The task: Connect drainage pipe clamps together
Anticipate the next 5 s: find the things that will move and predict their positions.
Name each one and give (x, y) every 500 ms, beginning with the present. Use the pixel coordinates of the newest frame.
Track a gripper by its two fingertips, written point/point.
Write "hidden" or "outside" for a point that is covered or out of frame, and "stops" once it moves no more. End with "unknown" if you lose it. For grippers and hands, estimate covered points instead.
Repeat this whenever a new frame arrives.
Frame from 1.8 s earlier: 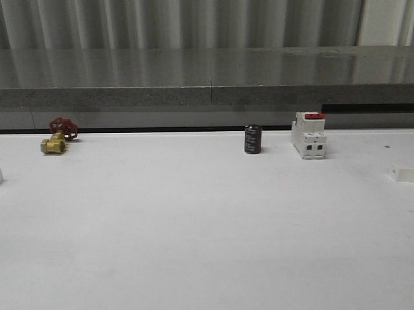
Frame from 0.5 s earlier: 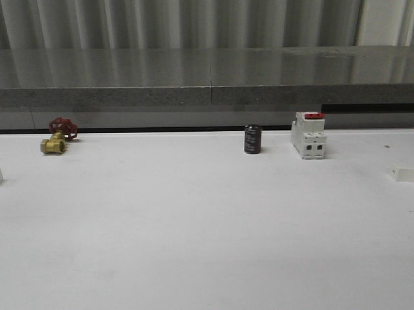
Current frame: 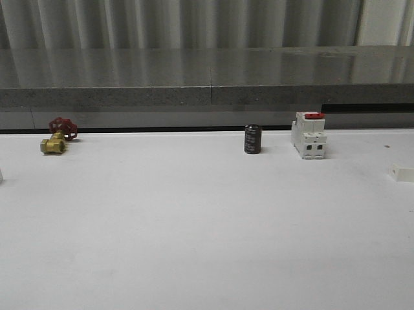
white half-ring pipe clamp: (1, 176) (1, 176) (1, 176) (1, 176) (5, 170) (50, 163) (123, 169) (146, 185) (148, 191) stops
robot's left gripper: outside outside outside outside outside (18, 167)/(30, 165) (110, 178)/(121, 176) (110, 185)/(134, 180) (101, 137)/(107, 136) (3, 53)/(3, 53) outside

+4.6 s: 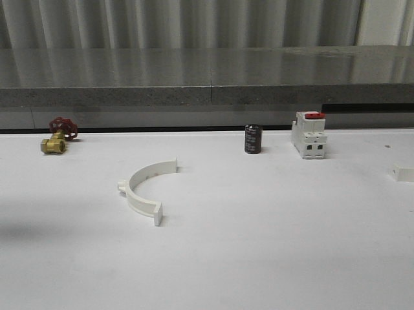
white half-ring pipe clamp: (404, 173) (404, 173) (404, 173) (404, 173) (404, 173) (404, 173) (404, 173) (406, 167) (402, 147) (316, 141) (275, 157)
robot's right gripper: outside outside outside outside outside outside outside outside outside (334, 144)/(350, 146) (268, 163)/(283, 166)

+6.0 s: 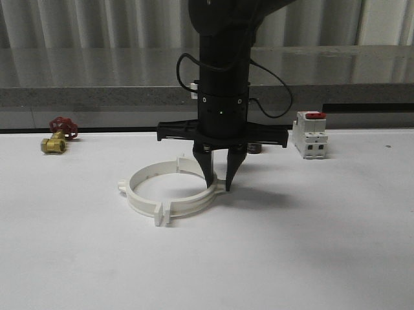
robot's right gripper: (213, 186)/(226, 187) (203, 183)/(224, 185) (207, 150)/(228, 147) (331, 117)/(331, 117) outside outside outside outside outside outside outside

